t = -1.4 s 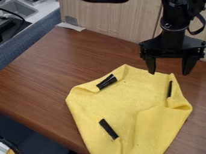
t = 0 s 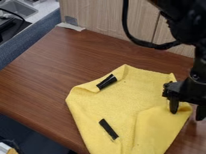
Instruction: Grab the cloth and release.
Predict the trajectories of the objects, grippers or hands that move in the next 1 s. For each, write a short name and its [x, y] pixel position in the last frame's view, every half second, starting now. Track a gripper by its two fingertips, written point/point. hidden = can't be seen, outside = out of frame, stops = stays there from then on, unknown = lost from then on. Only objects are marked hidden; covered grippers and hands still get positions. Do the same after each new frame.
black robot gripper: [173, 113]/[199, 121] [179, 116]/[192, 120] [183, 112]/[189, 113]

